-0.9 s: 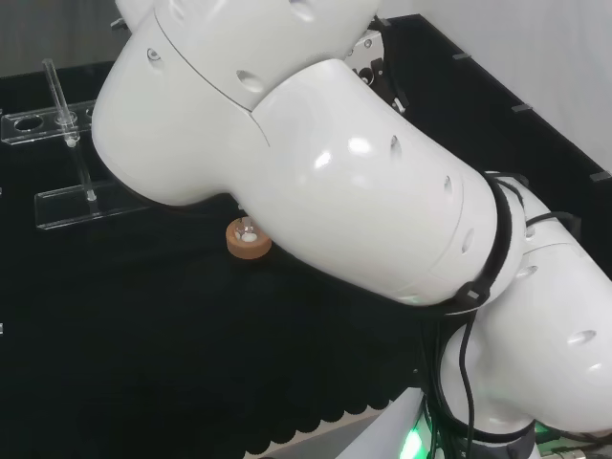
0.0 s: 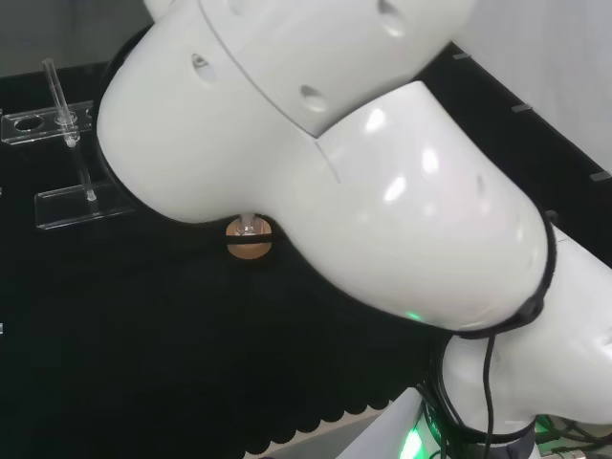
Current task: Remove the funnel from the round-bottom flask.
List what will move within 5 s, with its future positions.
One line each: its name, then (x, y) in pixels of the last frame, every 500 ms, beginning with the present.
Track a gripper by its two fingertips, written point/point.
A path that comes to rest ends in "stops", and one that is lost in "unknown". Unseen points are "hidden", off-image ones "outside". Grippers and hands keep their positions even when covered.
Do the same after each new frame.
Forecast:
robot gripper: (311, 143)/(368, 134) (284, 143)/(342, 136) (259, 146)/(318, 140) (236, 154)/(297, 148) (223, 162)/(284, 156) (218, 170)/(278, 164) (212, 178)/(272, 172) (212, 182)/(270, 176) (223, 182)/(259, 178) (223, 165)/(254, 161) (221, 145)/(252, 141)

